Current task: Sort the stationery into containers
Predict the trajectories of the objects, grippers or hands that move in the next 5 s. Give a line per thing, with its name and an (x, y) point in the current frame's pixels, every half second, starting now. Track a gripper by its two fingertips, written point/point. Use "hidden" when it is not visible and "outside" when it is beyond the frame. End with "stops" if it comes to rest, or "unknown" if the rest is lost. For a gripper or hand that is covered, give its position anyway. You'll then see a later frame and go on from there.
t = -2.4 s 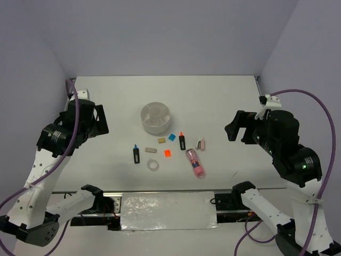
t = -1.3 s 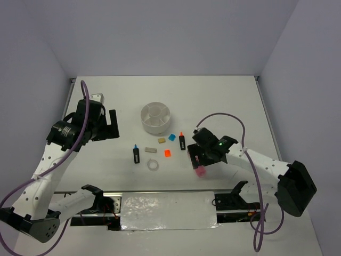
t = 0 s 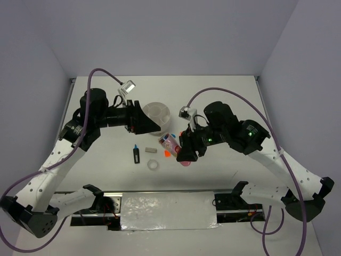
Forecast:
pink-capped clear tube: (175, 149) (172, 144) (169, 142) (166, 127) (162, 114) (159, 112) (159, 110) (166, 104) (162, 91) (159, 98) (156, 105)
robot's left gripper: (153, 124)/(160, 127) (160, 132)/(164, 134) (162, 137)/(165, 138) (159, 125)/(163, 126) (156, 113)/(155, 114) (153, 110)/(152, 111) (153, 109)/(152, 109) (133, 105)/(145, 97) (97, 137)/(115, 127) (95, 145)/(115, 139) (99, 146)/(119, 141)
robot's right gripper: (177, 159)/(181, 152) (173, 155)/(177, 149) (168, 151)/(172, 144) (165, 135)/(174, 126) (170, 117)/(173, 113) (157, 111)/(159, 109) (159, 109)/(160, 109) (171, 102)/(176, 102) (160, 89)/(169, 88) (156, 103)/(164, 100) (153, 107)/(162, 104)

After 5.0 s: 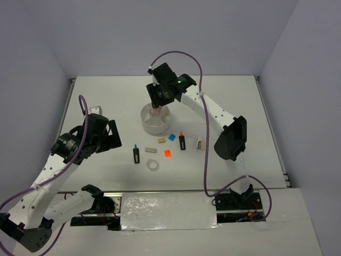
pink-capped clear tube: (156, 105) (155, 106) (155, 112) stops
blue-tipped black highlighter: (136, 154) (136, 154) (136, 154) (136, 154) (135, 153) (134, 153) (128, 140) (120, 137) stops
robot's left gripper: (99, 146)/(119, 141) (101, 146)/(120, 142) (105, 147)/(124, 145) (118, 155)/(135, 154) (128, 156)/(141, 156) (133, 157)/(137, 157) (127, 148)/(132, 147) (117, 143)/(123, 142) (114, 145)/(120, 146) (115, 145)/(121, 145) (116, 143)/(122, 144)
robot's right gripper: (153, 107)/(162, 104) (152, 107)/(160, 104) (146, 102)/(163, 95) (165, 105)/(183, 100) (173, 122)/(190, 118) (173, 121)/(192, 117) (165, 128)/(181, 130) (165, 132)/(175, 134) (168, 132)/(177, 135) (169, 134)/(177, 137) (170, 138)/(177, 140)

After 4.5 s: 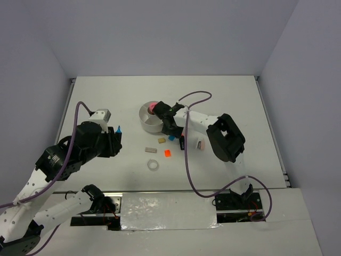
blue-tipped black highlighter: (118, 139) (119, 138) (120, 139) (123, 141) (149, 135) (157, 131) (157, 129) (156, 127) (156, 124) (156, 121) (154, 117)
blue highlighter cap: (172, 137) (172, 138) (173, 138) (174, 139) (169, 99) (159, 99) (157, 103) (156, 106) (156, 107) (156, 106) (154, 103)
robot's left gripper: (115, 145)/(121, 145) (116, 143)/(122, 144) (118, 144)/(123, 144) (120, 146)/(125, 147) (148, 141)/(150, 143) (158, 136)/(157, 139) (159, 135)/(158, 138) (157, 132)/(157, 135) (157, 127)/(158, 131) (157, 124)/(158, 128) (154, 121)/(156, 125)
robot's right gripper: (169, 134)/(177, 137) (170, 138)/(177, 140) (170, 136)/(178, 139) (172, 137)/(177, 139) (165, 99)/(169, 99) (156, 98)/(157, 95) (156, 104)/(156, 101) (155, 107)/(155, 104) (153, 109)/(153, 106) (152, 110)/(153, 106) (150, 114)/(154, 104)

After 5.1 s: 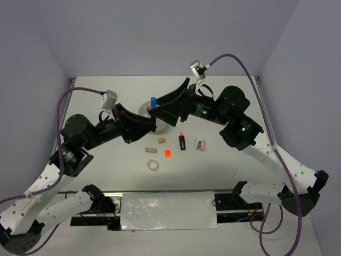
blue-tipped black highlighter: (153, 116) (150, 112) (147, 107) (146, 106) (153, 107) (154, 120) (154, 125) (150, 123) (131, 130) (125, 143) (125, 148)
blue highlighter cap: (153, 102) (150, 98) (147, 94) (163, 124) (174, 139) stops
robot's left gripper: (154, 121)/(156, 124) (148, 113)/(151, 117) (146, 111)/(150, 115) (144, 109)/(148, 112) (140, 109)/(153, 121) (149, 117)/(156, 132) (159, 121)/(161, 131) (160, 125)/(160, 127) (135, 130)/(137, 131) (129, 144)/(131, 145) (129, 149)/(131, 150)
robot's right gripper: (149, 110)/(155, 100) (143, 102)/(154, 96) (140, 103)/(146, 100) (140, 99)/(144, 97) (149, 102)/(151, 100) (151, 114)/(150, 111) (151, 121)/(150, 118) (151, 123)/(147, 110) (169, 99)/(182, 100) (168, 129)/(178, 128) (167, 142)/(175, 131)

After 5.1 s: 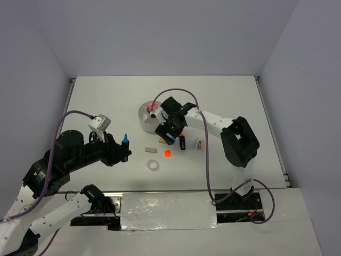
blue-tipped black highlighter: (125, 148) (123, 150) (123, 151) (123, 151) (123, 150) (122, 151) (121, 152) (120, 152) (119, 153) (119, 153) (123, 152)
robot's right gripper: (168, 144)/(176, 133) (170, 144)/(174, 132) (170, 144)/(173, 134) (170, 143)/(173, 136) (175, 139)/(181, 134) (170, 139)/(177, 138) (167, 145)/(179, 144) (169, 139)/(177, 135) (168, 143)/(175, 138) (170, 147)/(175, 143) (169, 145)/(173, 142)

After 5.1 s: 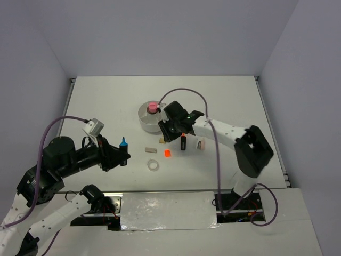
blue-tipped black highlighter: (124, 152) (131, 133) (139, 115) (147, 117) (150, 118) (151, 117) (151, 118) (147, 117) (148, 117) stops
blue highlighter cap: hidden hidden (151, 82) hidden hidden hidden hidden hidden (148, 104) stops
robot's left gripper: (129, 153)/(131, 154) (145, 138)/(146, 139) (142, 117)/(145, 118) (152, 119)/(154, 121) (155, 120)/(157, 121) (155, 119)/(157, 120) (155, 120)/(156, 121) (150, 117)/(152, 118) (151, 116)/(153, 118) (155, 119)/(156, 121) (154, 120)/(155, 122)
robot's right gripper: (165, 140)/(169, 137) (153, 89)/(155, 86) (149, 80)/(156, 81) (149, 94)/(156, 94) (148, 95)/(156, 95) (148, 97)/(155, 96) (148, 96)/(155, 96) (144, 102)/(151, 101) (145, 104)/(152, 102) (145, 107)/(151, 105) (143, 109)/(148, 104)

